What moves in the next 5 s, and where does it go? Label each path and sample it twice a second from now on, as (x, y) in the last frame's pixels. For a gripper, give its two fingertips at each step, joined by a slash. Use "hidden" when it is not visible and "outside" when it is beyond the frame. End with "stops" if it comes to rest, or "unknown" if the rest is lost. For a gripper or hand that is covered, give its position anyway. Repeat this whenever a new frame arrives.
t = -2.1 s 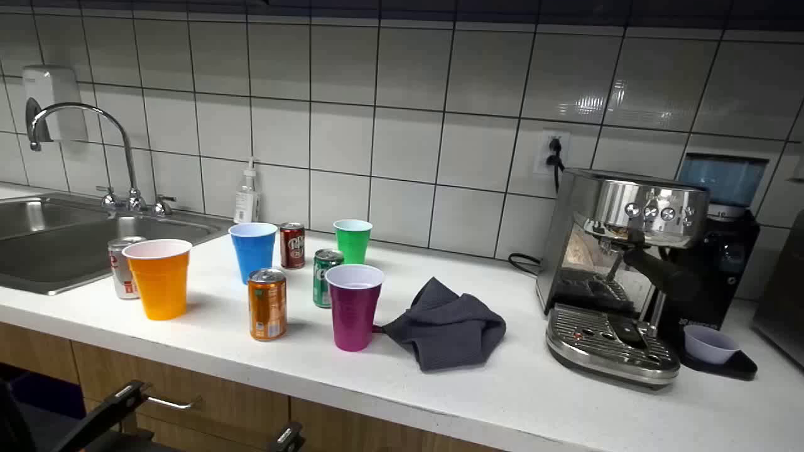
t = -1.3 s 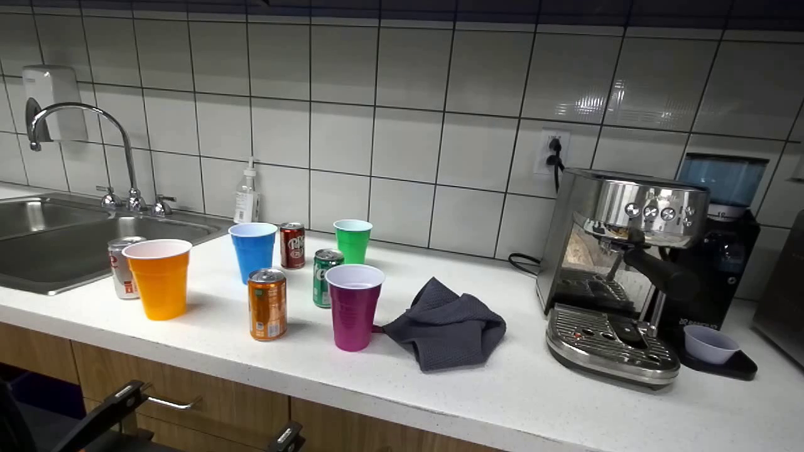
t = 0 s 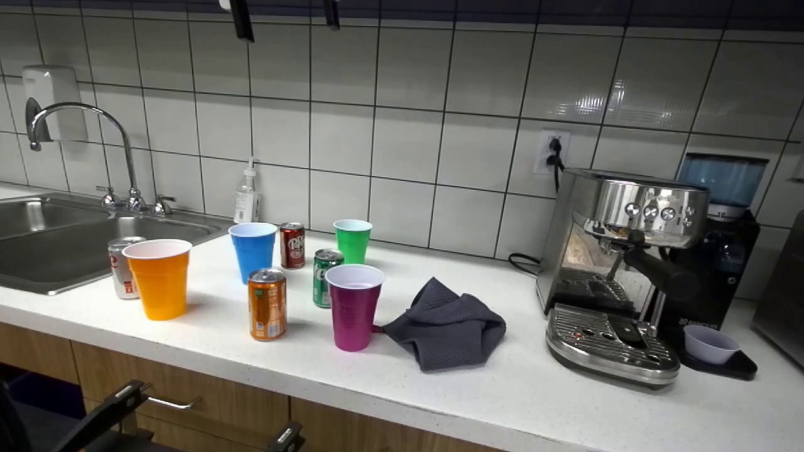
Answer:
gripper: (334, 28)/(252, 39) (310, 70)/(233, 75) (277, 103)/(204, 105) (252, 135)/(181, 136) (241, 153)/(170, 155) (240, 153)/(169, 155) (225, 163)/(162, 161) (217, 186)/(164, 182) (208, 211)/(163, 206) (203, 224)/(164, 217) (206, 237)/(171, 232)

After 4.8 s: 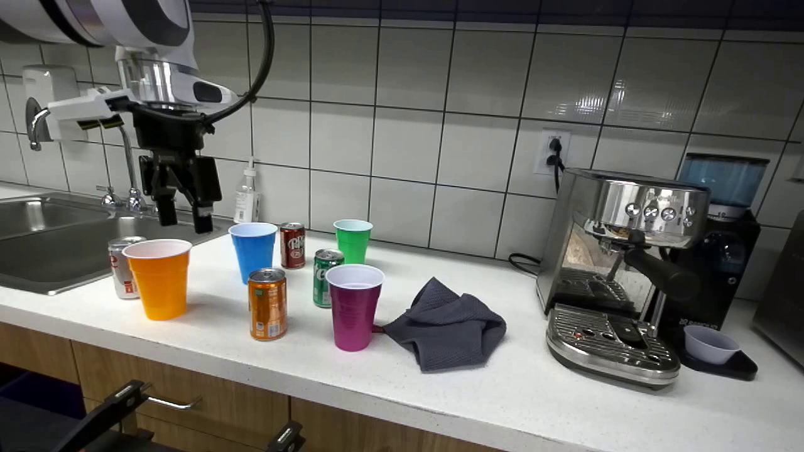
orange plastic cup: (160, 277) (160, 277) (160, 277) (160, 277) (160, 277) (160, 277) (160, 277) (161, 279) (163, 280) (162, 270) (159, 244)
gripper: (205, 231)/(169, 225) (207, 245)/(173, 240) (199, 250)/(166, 245) (190, 260)/(156, 255) (187, 267)/(153, 262) (189, 270)/(156, 264) (190, 270)/(157, 265) (186, 275)/(170, 272) (179, 271)/(177, 271) (177, 261)/(175, 261) (177, 238)/(175, 237)

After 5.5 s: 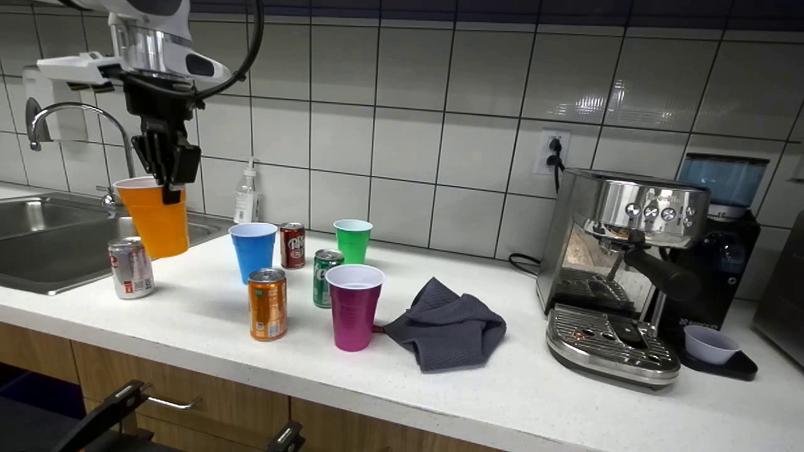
orange plastic cup: (156, 216) (162, 199) (172, 184) (189, 176) (210, 174) (227, 176) (238, 182) (243, 189) (244, 197) (246, 207) (247, 215)
gripper: (173, 204)/(171, 204) (177, 183)/(174, 183) (190, 170)/(187, 170) (210, 163)/(207, 163) (233, 163)/(230, 162) (248, 167)/(246, 167) (259, 175)/(256, 174) (263, 181)/(260, 180) (264, 189)/(262, 189) (265, 197)/(263, 197) (268, 206)/(265, 205)

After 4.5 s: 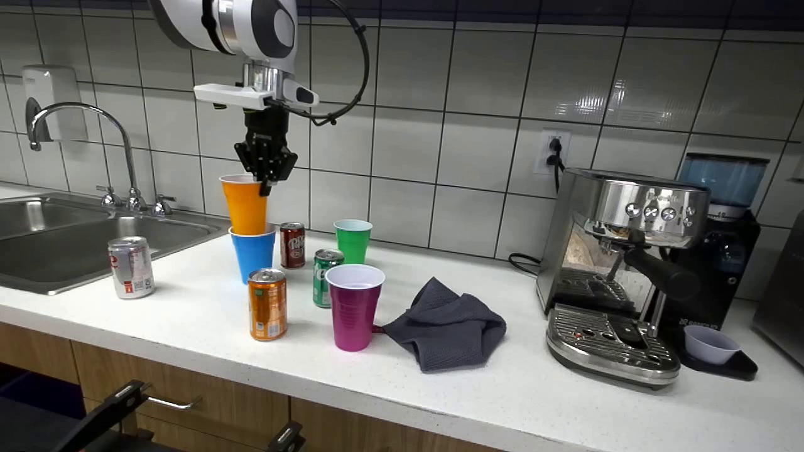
orange plastic cup: (246, 207) (247, 215) (247, 225) (249, 229) (251, 233) (253, 249) stops
gripper: (266, 198)/(263, 197) (267, 206)/(265, 206) (266, 217)/(264, 216) (270, 223)/(268, 222) (270, 225)/(268, 225) (275, 227)/(262, 224) (288, 223)/(256, 217) (303, 216)/(267, 209) (322, 212)/(288, 205) (334, 211)/(300, 205) (334, 211)/(300, 206)

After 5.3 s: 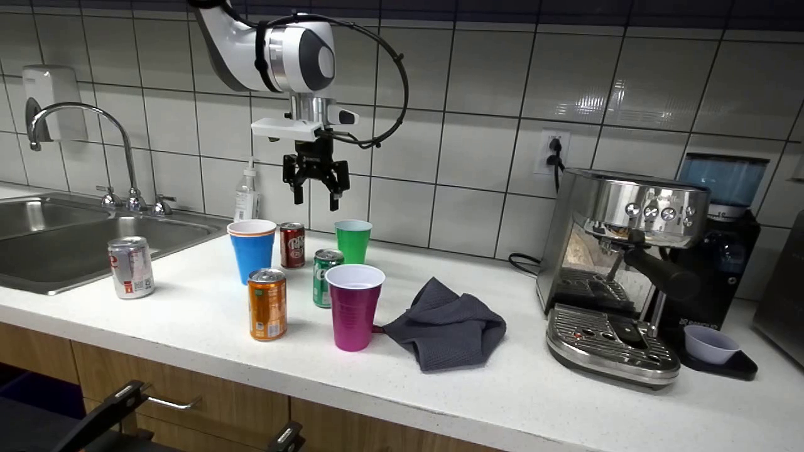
green plastic cup: (353, 242) (353, 242) (353, 242) (353, 242) (353, 242) (353, 242) (353, 242) (353, 242) (356, 240) (361, 235) (364, 230)
gripper: (334, 211)/(300, 206) (337, 214)/(302, 209) (349, 217)/(313, 213) (354, 217)/(318, 214) (352, 223)/(316, 220) (352, 228)/(317, 225) (346, 233)/(324, 231) (338, 233)/(336, 233) (342, 230)/(340, 230) (350, 223)/(348, 223) (351, 218)/(349, 217)

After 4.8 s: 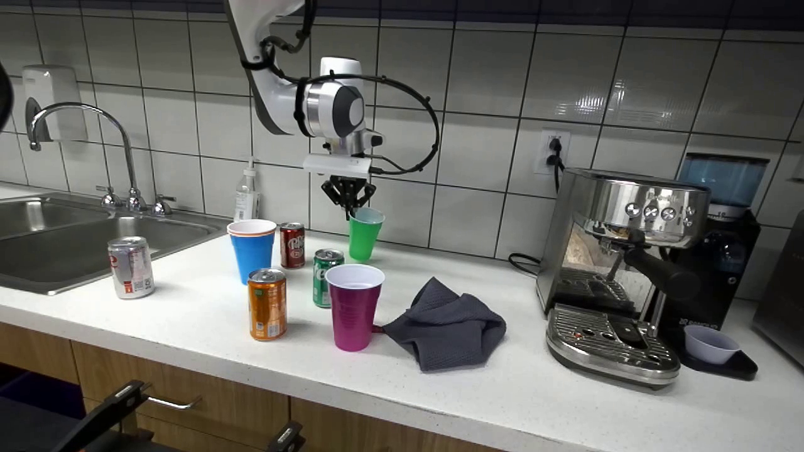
green plastic cup: (364, 234) (363, 224) (358, 221) (354, 207) (343, 201) (331, 196) (318, 191) (306, 182) (292, 179) (279, 177) (265, 176)
gripper: (352, 221)/(350, 221) (349, 212)/(347, 212) (343, 208)/(341, 208) (339, 193)/(337, 193) (330, 182)/(328, 181) (315, 180)/(312, 180) (302, 175)/(300, 175) (290, 166)/(287, 166) (276, 161)/(273, 161) (260, 159)/(257, 159) (247, 159)/(244, 159)

